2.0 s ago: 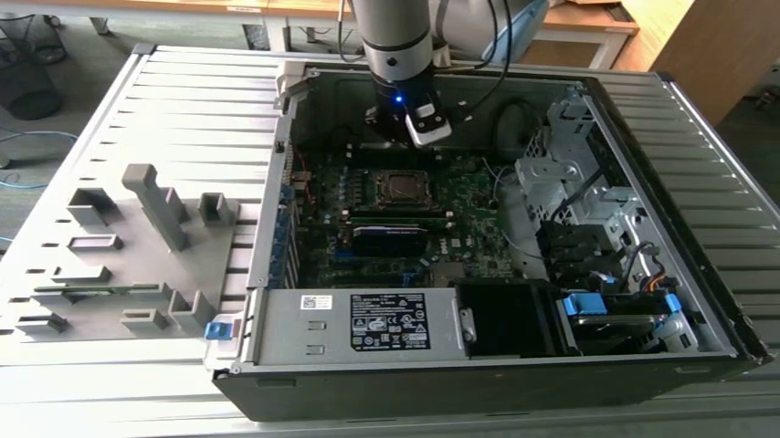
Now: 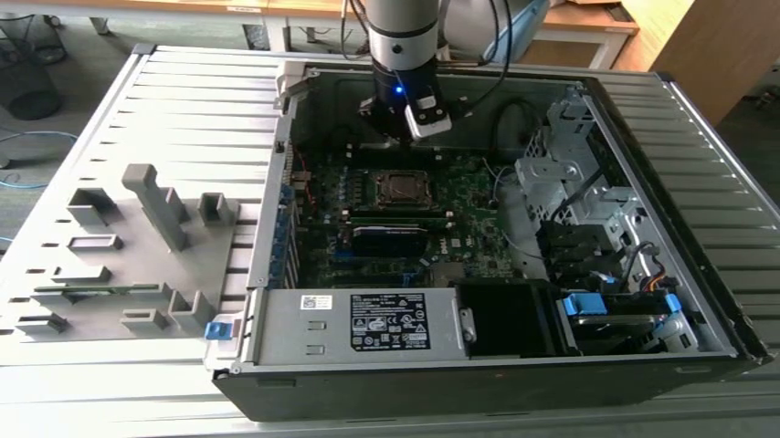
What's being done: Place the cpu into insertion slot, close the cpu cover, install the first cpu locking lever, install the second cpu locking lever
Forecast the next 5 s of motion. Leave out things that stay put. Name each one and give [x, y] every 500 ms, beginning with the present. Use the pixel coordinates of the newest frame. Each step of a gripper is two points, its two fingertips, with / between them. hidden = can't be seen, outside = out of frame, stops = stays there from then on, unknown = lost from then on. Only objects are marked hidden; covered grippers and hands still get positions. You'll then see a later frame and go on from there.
gripper: [408, 154]/[407, 154] [408, 153]/[408, 153] [410, 157]/[409, 157] [409, 163]/[409, 163] [409, 169]/[409, 169] [410, 174]/[409, 174] stops

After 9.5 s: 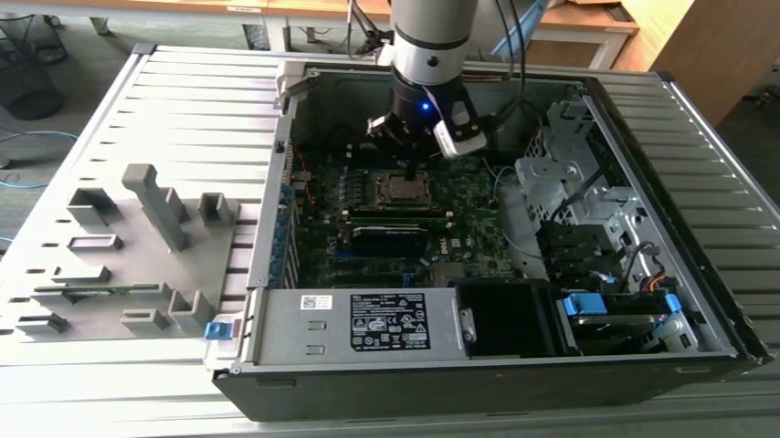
gripper: [412, 178]/[411, 178] [413, 182]/[413, 182] [414, 187]/[413, 187] [415, 186]/[414, 186] [415, 185]/[415, 185] [415, 187]/[414, 187] [412, 189]/[412, 189] [406, 190]/[406, 190] [402, 191]/[402, 191] [397, 193]/[396, 193] [394, 196]/[394, 196]

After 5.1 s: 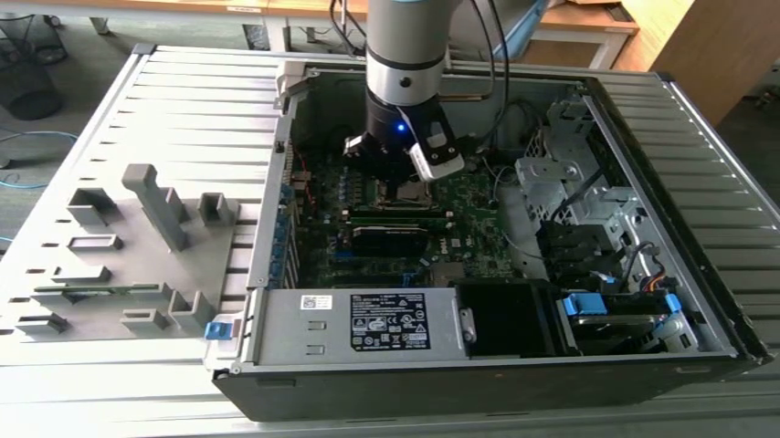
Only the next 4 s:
gripper: [394, 197]/[394, 197] [394, 200]/[393, 200] [393, 203]/[393, 203] [390, 204]/[389, 204] [385, 205]/[385, 205] stops

